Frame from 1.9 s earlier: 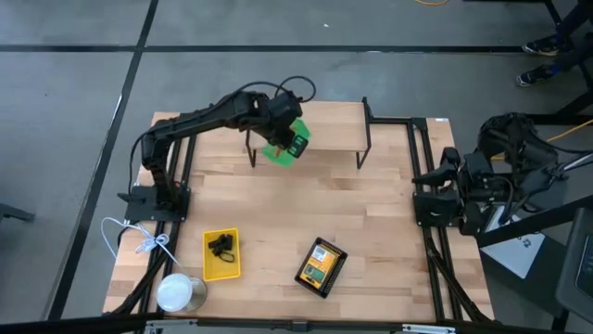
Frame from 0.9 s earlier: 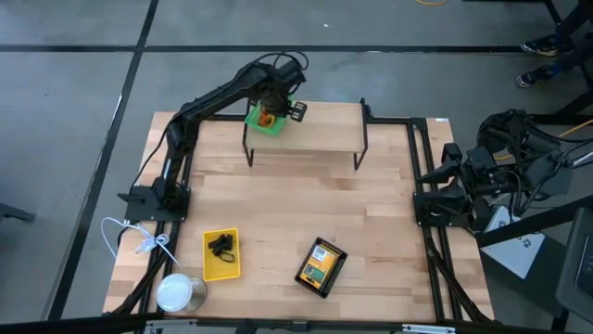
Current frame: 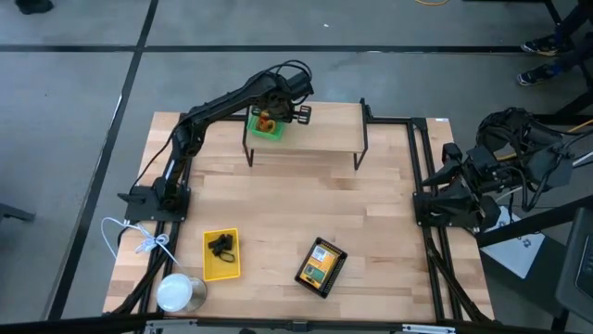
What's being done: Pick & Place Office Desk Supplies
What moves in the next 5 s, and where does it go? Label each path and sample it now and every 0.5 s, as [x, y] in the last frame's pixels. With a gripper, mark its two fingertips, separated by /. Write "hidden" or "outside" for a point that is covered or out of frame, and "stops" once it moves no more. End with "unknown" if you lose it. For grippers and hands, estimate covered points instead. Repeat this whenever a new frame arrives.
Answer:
robot's left gripper: [286, 120]/[287, 120] [284, 121]/[292, 123] [293, 97]/[302, 100] [314, 107]/[314, 107] [300, 114]/[300, 114] [293, 112]/[293, 112] [286, 111]/[286, 112] [300, 109]/[300, 109] [373, 124]/[373, 124] [360, 164]/[360, 164] [322, 178]/[323, 181]
robot's right gripper: [429, 201]/[422, 185] [430, 199]/[422, 183] [433, 194]/[425, 178] [433, 195]/[425, 179] [433, 195]/[425, 179] [433, 195]/[425, 179] [432, 194]/[424, 179] [432, 193]/[424, 178] [442, 196]/[431, 180] [492, 228]/[472, 209] [441, 221]/[427, 205]

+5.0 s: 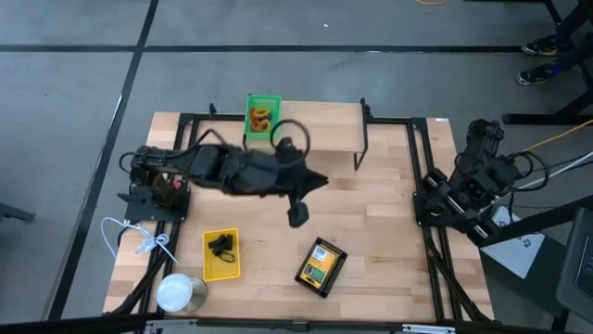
yellow plastic basket with black items: [221, 254] [221, 254] [221, 254] [221, 254] [221, 254] [221, 254] [221, 254] [221, 255] [221, 255] [222, 253] [231, 241]
robot's left gripper: [322, 178]/[323, 181] [334, 221]/[334, 223] [275, 235]/[275, 237] [242, 255]/[244, 261] [226, 273]/[227, 286] [223, 271]/[224, 285] [221, 273]/[225, 284] [222, 270]/[227, 281] [221, 275]/[224, 289] [222, 282]/[223, 286] [233, 278]/[233, 278]
robot's right gripper: [441, 221]/[427, 205] [441, 224]/[427, 208] [447, 232]/[430, 217] [435, 222]/[421, 208] [430, 216]/[416, 203] [428, 216]/[415, 202] [428, 216]/[415, 203] [425, 214]/[413, 201] stops

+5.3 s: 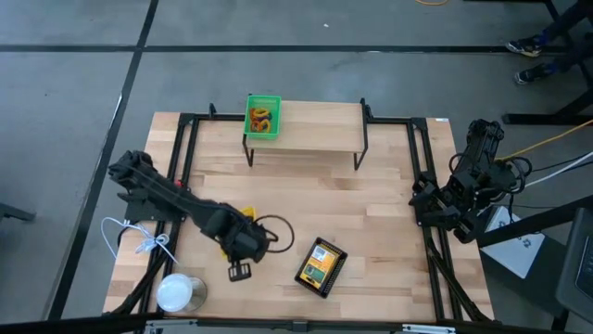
yellow plastic basket with black items: [236, 234] [248, 206] [264, 180] [280, 155] [290, 137] [294, 130] [297, 124] [299, 117] [300, 115] [299, 120] [307, 120]
robot's left gripper: [241, 260]/[241, 260] [257, 235]/[257, 235] [285, 184]/[285, 184] [284, 169]/[284, 169] [284, 155]/[284, 155] [291, 149]/[291, 149] [293, 146]/[293, 146] [296, 138]/[296, 138] [300, 137]/[300, 137] [297, 138]/[297, 140] [301, 129]/[300, 139]

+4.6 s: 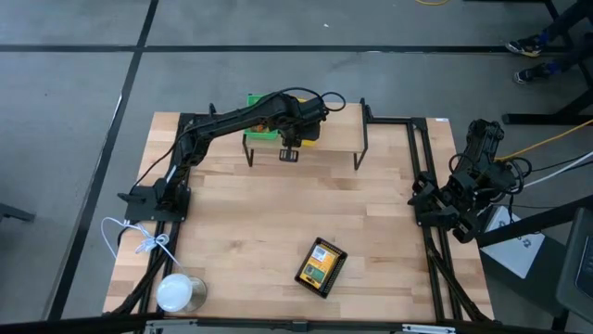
robot's left gripper: [297, 138]/[297, 141] [305, 127]/[304, 137] [322, 128]/[321, 138] [344, 113]/[344, 113] [337, 93]/[337, 94] [299, 131]/[299, 132] [275, 172]/[275, 173] [247, 178]/[247, 178] [230, 175]/[230, 176] [225, 169]/[225, 169] [226, 168]/[226, 168]
robot's right gripper: [420, 217]/[409, 203] [420, 217]/[409, 203] [421, 218]/[410, 205] [422, 216]/[410, 204] [425, 185]/[417, 171] [407, 164]/[402, 152] [340, 158]/[339, 144] [321, 122]/[324, 110] [330, 87]/[333, 86] [336, 101]/[337, 101] [326, 111]/[326, 111]

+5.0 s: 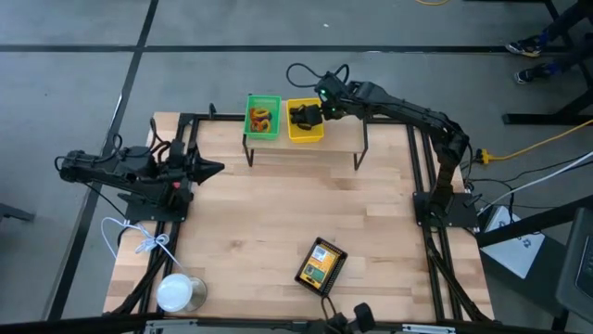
robot's right gripper: [326, 111]/[326, 111] [328, 126]/[328, 126] [318, 129]/[318, 129] [324, 122]/[324, 122] [320, 114]/[320, 114] [319, 114]/[319, 114] [323, 111]/[323, 111] [322, 110]/[322, 110] [319, 113]/[319, 113] [317, 111]/[317, 111] [348, 118]/[348, 118]

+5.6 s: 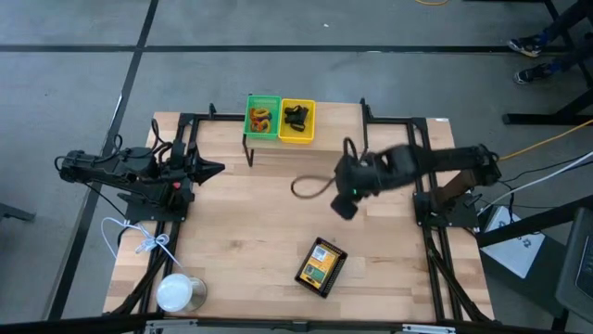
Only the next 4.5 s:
black basket with yellow package: [321, 267] [321, 267] [321, 267] [321, 267] [320, 267] [316, 266] [318, 250] [328, 201] [336, 164] [338, 146]
robot's right gripper: [343, 188]/[344, 187] [333, 243]/[340, 235] [328, 246]/[335, 238] [329, 248]/[335, 240] [327, 251]/[334, 244] [329, 245]/[330, 244] [325, 235]/[325, 235] [336, 186]/[336, 186] [359, 155]/[359, 155] [363, 147]/[363, 147]

